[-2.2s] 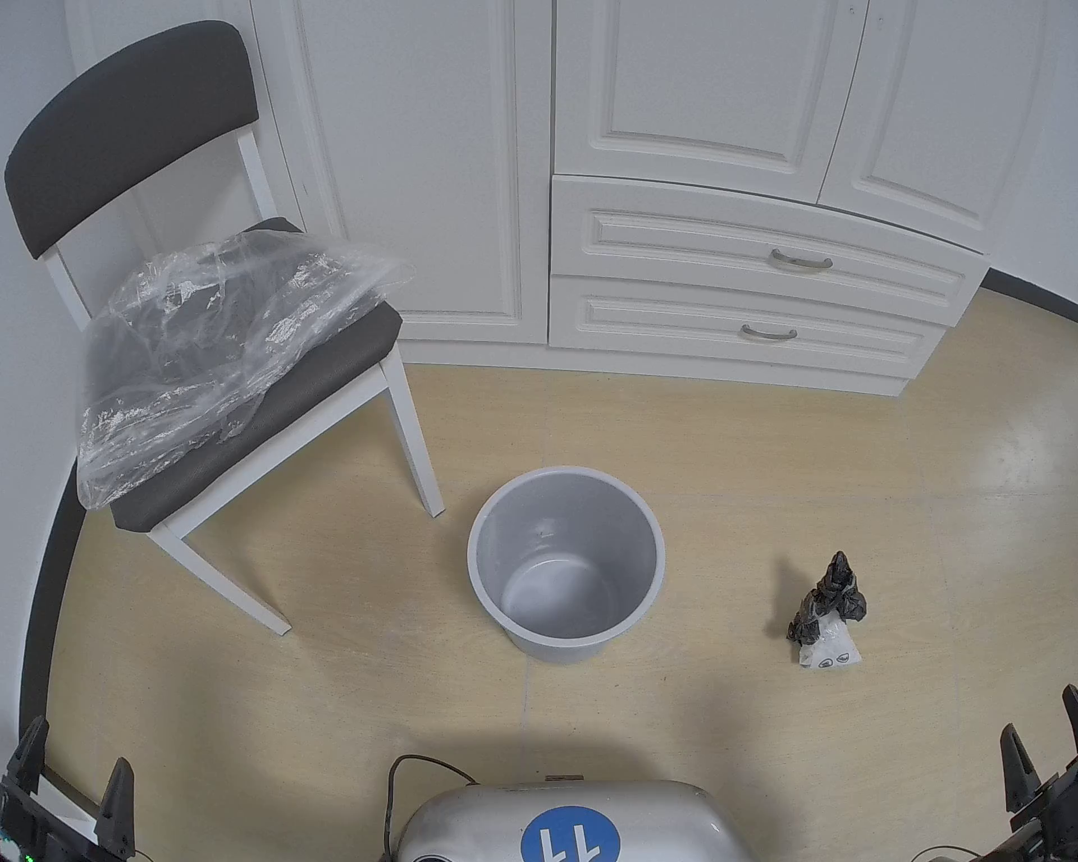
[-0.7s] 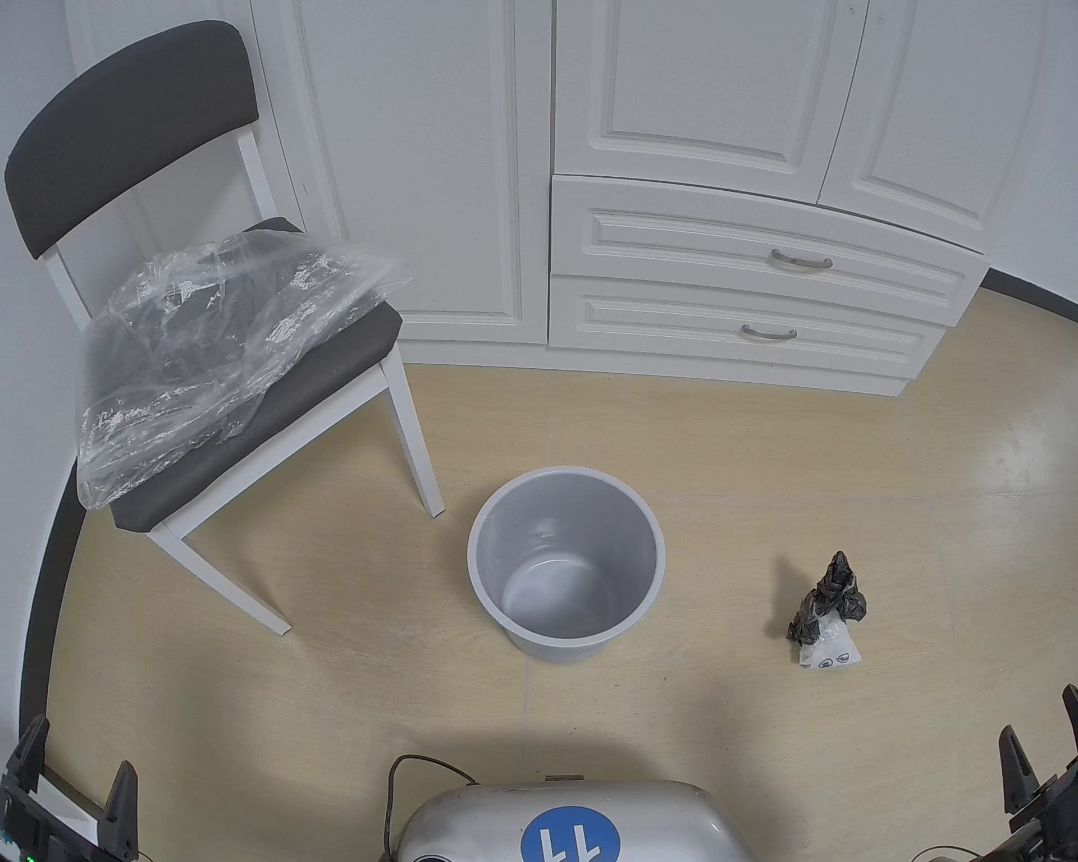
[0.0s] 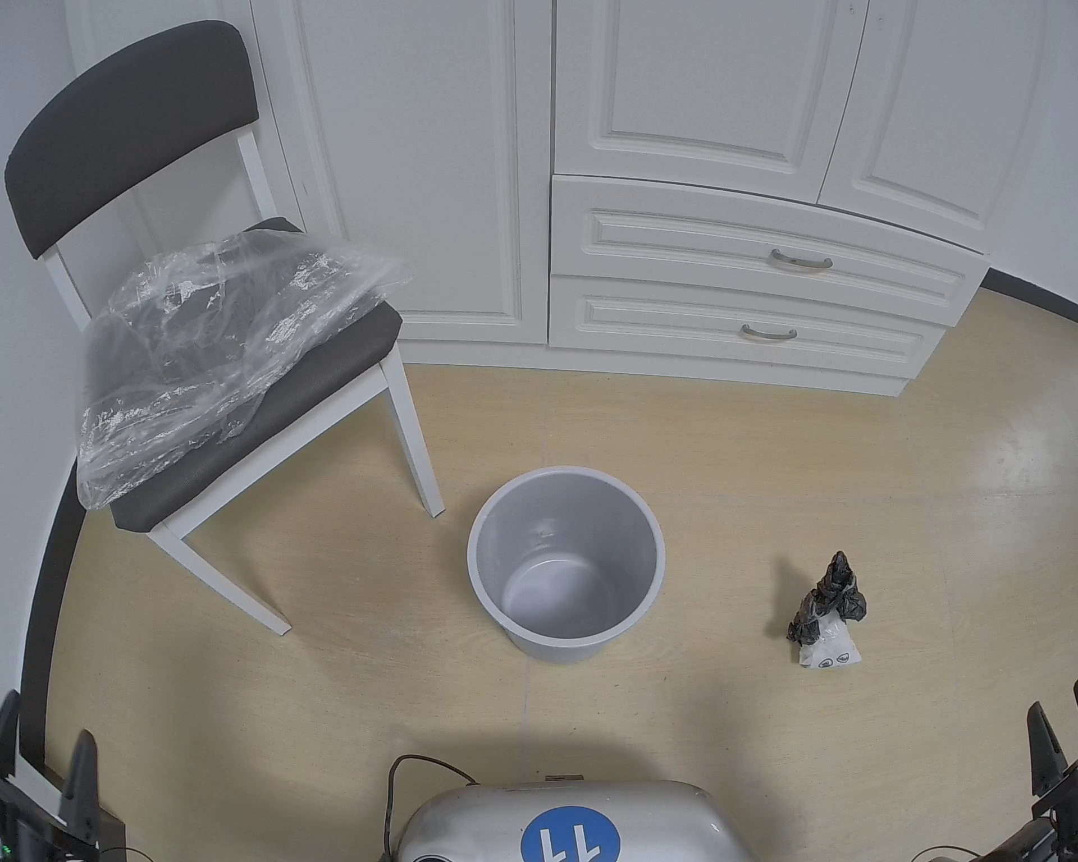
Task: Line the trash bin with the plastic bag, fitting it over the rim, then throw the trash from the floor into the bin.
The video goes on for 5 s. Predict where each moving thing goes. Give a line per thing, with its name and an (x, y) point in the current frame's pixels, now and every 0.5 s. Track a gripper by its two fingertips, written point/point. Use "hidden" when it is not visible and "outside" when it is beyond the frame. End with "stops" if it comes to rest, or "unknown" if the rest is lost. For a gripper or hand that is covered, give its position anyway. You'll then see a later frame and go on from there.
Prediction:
robot's left gripper: (18, 694)/(86, 732) (17, 684)/(90, 736) (24, 616)/(105, 672) (23, 526)/(102, 561) (43, 536)/(113, 553) (41, 537)/(105, 555) (30, 528)/(85, 541) (25, 498)/(77, 503) (44, 498)/(92, 493) (42, 484)/(90, 475) (45, 460)/(93, 449)
robot's right gripper: (1036, 706)/(1077, 682) (1003, 745)/(1062, 702) (1021, 687)/(1075, 637) (1004, 548)/(1056, 508) (950, 550)/(1003, 518) (947, 508)/(999, 495) (928, 499)/(983, 492) (927, 501)/(981, 493) (932, 500)/(985, 491) (939, 494)/(991, 486) (942, 484)/(990, 476)

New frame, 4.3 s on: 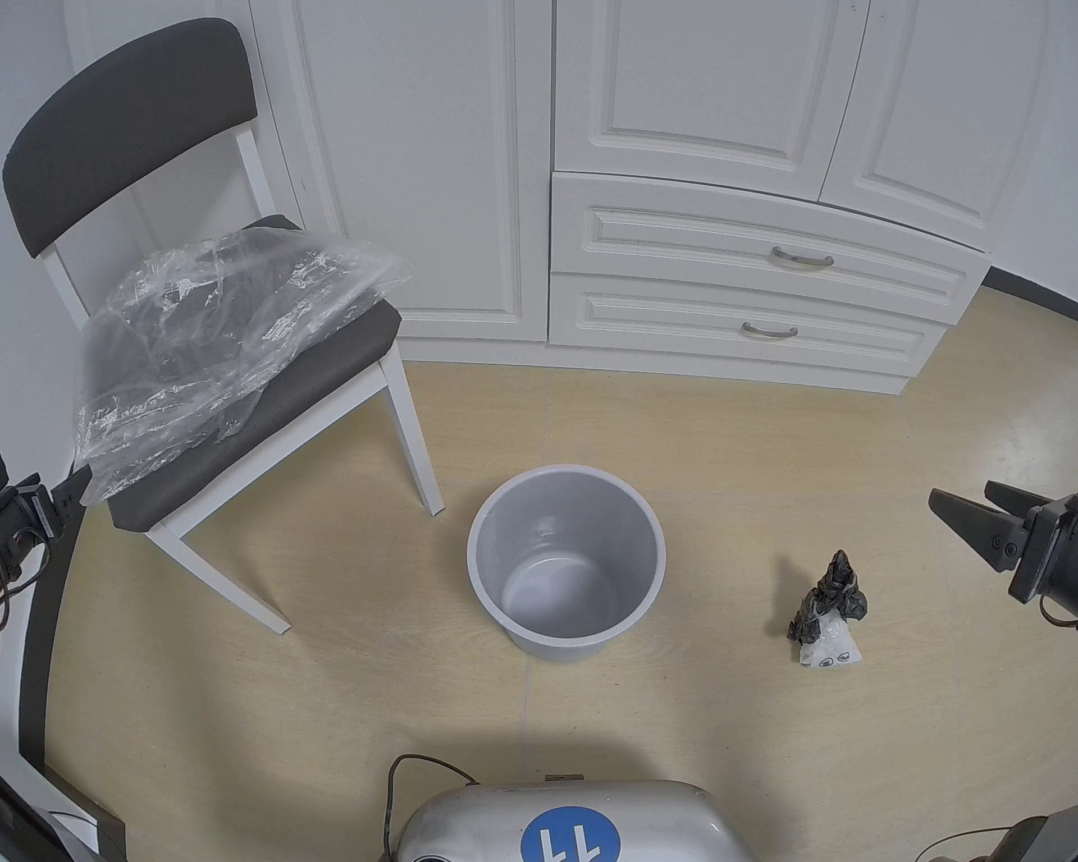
clear plastic bag: (216, 349) (215, 349) (214, 349) (214, 349) (220, 351) (244, 364) (291, 407) (322, 463) (323, 527) (325, 585) (317, 610)
robot's left gripper: (37, 478)/(86, 470) (42, 469)/(90, 456) (55, 470)/(103, 460) (81, 472)/(84, 472) (83, 458)/(86, 458) (162, 437)/(165, 438) (224, 477)/(228, 479) (129, 448)/(130, 452) (129, 514)/(130, 521) (110, 538)/(111, 547) (100, 554)/(101, 565)
robot's right gripper: (936, 496)/(988, 488) (940, 487)/(990, 480) (948, 480)/(994, 472) (954, 481)/(998, 472) (948, 495)/(993, 478) (932, 519)/(980, 489) (909, 547)/(962, 502) (867, 612)/(925, 523) (834, 591)/(899, 508) (761, 645)/(845, 564) (663, 616)/(762, 557)

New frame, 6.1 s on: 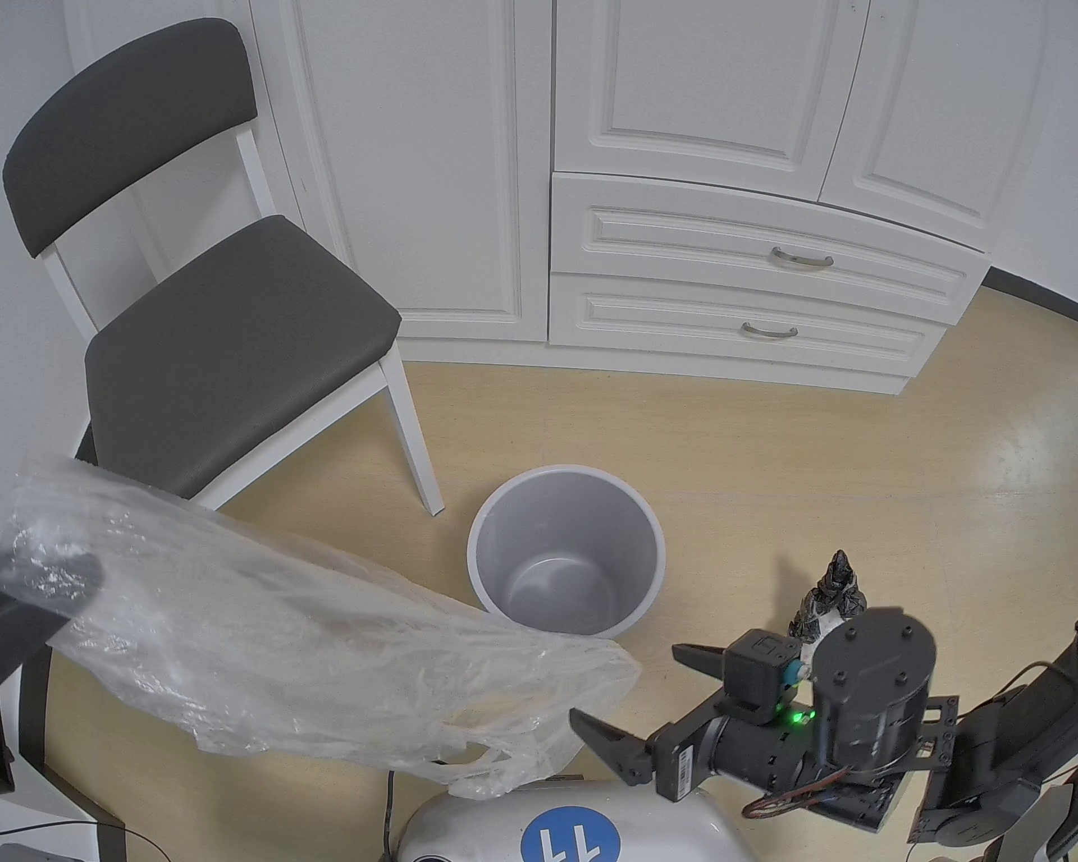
clear plastic bag: (303, 641) (303, 635) (303, 629) (303, 623) (317, 630) (307, 633) (309, 655) (319, 688) (322, 699) (349, 686) (446, 636)
robot's left gripper: (89, 555)/(90, 566) (74, 533)/(75, 545) (53, 516)/(52, 528) outside outside outside outside outside outside (53, 563)/(48, 578) (212, 578)/(213, 586)
robot's right gripper: (576, 716)/(674, 654) (588, 654)/(684, 614) (570, 659)/(658, 629) (593, 696)/(673, 656) (611, 652)/(689, 619) (606, 676)/(685, 642) (614, 681)/(691, 635) (612, 701)/(687, 649) (645, 682)/(665, 668) (673, 636)/(677, 633) (729, 497)/(733, 497)

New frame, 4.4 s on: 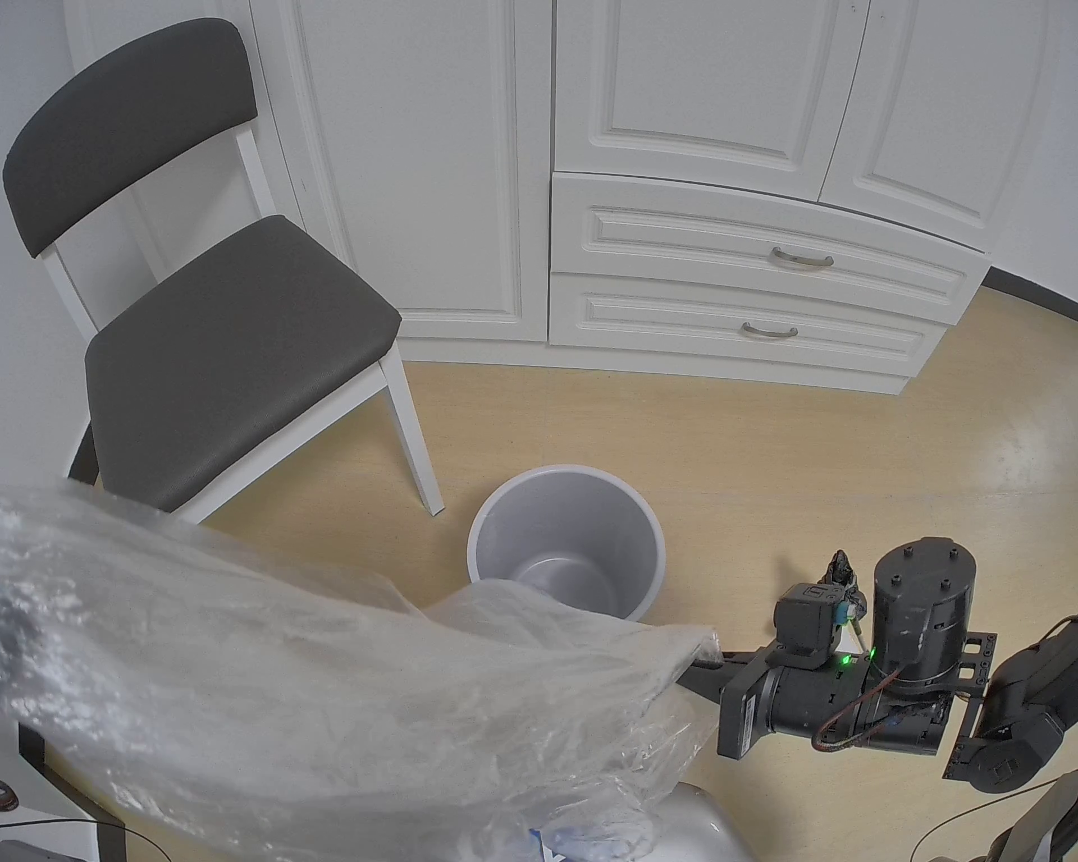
clear plastic bag: (328, 694) (429, 653) (514, 569) (549, 562) (554, 586) (556, 552) (560, 554) (560, 578) (575, 587) (559, 571) (552, 564)
robot's left gripper: (16, 596)/(12, 614) (195, 583)/(196, 592) (284, 526)/(289, 530) (283, 507)/(288, 509) (267, 498)/(272, 500) (246, 489)/(252, 491) (241, 490)/(246, 492) (265, 487)/(271, 490) (360, 512)/(366, 515) (477, 481)/(484, 484) (531, 483)/(537, 485)
robot's right gripper: (662, 664)/(666, 661) (713, 527)/(718, 526) (784, 443)/(789, 443) (835, 483)/(840, 480) (867, 535)/(873, 531) (886, 544)/(892, 540) (896, 546)/(901, 542) (890, 540)/(895, 536) (841, 530)/(846, 526) (663, 522)/(669, 519) (636, 494)/(641, 492)

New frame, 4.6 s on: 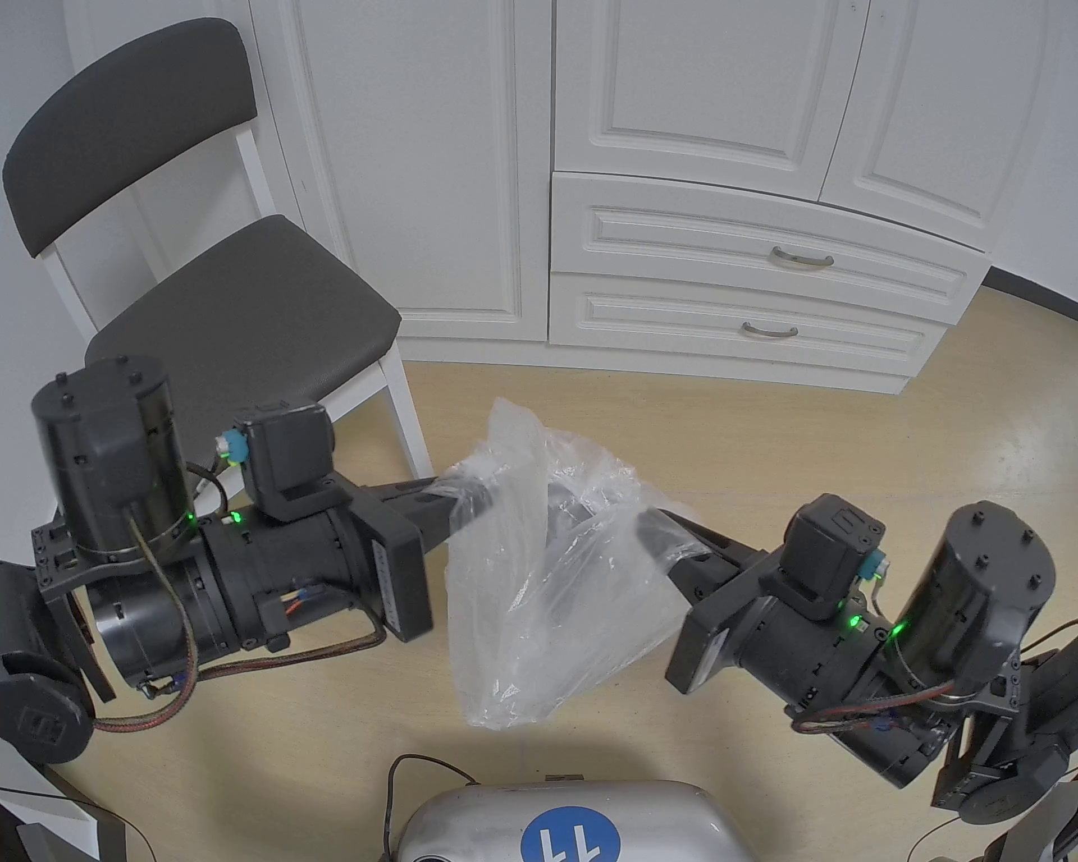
clear plastic bag: (554, 567) (551, 564) (549, 567) (562, 579) (575, 582) (576, 577) (574, 566) (570, 567) (566, 583) stops
robot's left gripper: (490, 484)/(496, 487) (533, 482)/(539, 483) (548, 520)/(554, 522) (594, 532)/(599, 533) (600, 525)/(604, 526) (571, 523)/(575, 523) (529, 493)/(532, 492) (520, 473)/(524, 471) (531, 511)/(534, 510) (509, 509)/(512, 508) (464, 514)/(468, 514)
robot's right gripper: (641, 524)/(648, 521) (632, 488)/(637, 487) (611, 520)/(616, 519) (638, 528)/(642, 527) (664, 523)/(667, 523) (656, 527)/(659, 527) (637, 485)/(640, 486) (647, 460)/(649, 461) (605, 523)/(608, 524) (634, 521)/(637, 521) (691, 538)/(694, 537)

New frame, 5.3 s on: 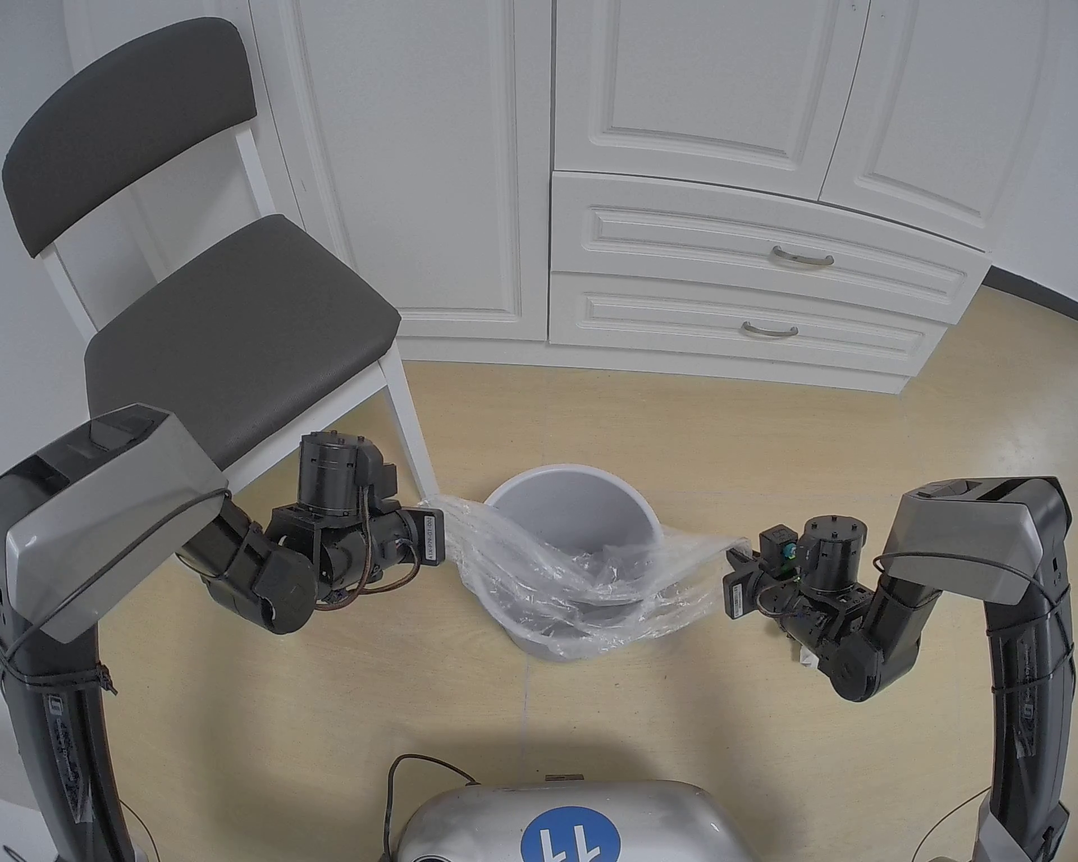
clear plastic bag: (578, 583) (574, 586) (572, 602) (572, 615) (576, 625) (571, 606) stops
robot's left gripper: (431, 516)/(435, 516) (413, 542)/(417, 543) (407, 599)/(411, 601) (408, 616)/(412, 617) (442, 615)/(446, 617) (435, 560)/(439, 561) (434, 549)/(438, 549) (433, 559)/(437, 560) (429, 554)/(433, 554) (424, 555)/(428, 555) (423, 546)/(427, 547)
robot's right gripper: (730, 553)/(733, 551) (743, 587)/(746, 585) (750, 617)/(753, 615) (744, 638)/(746, 635) (721, 625)/(724, 622) (720, 593)/(723, 591) (721, 575)/(724, 573) (710, 603)/(734, 589) (723, 630)/(773, 578) (757, 635)/(794, 581) (749, 602)/(793, 557)

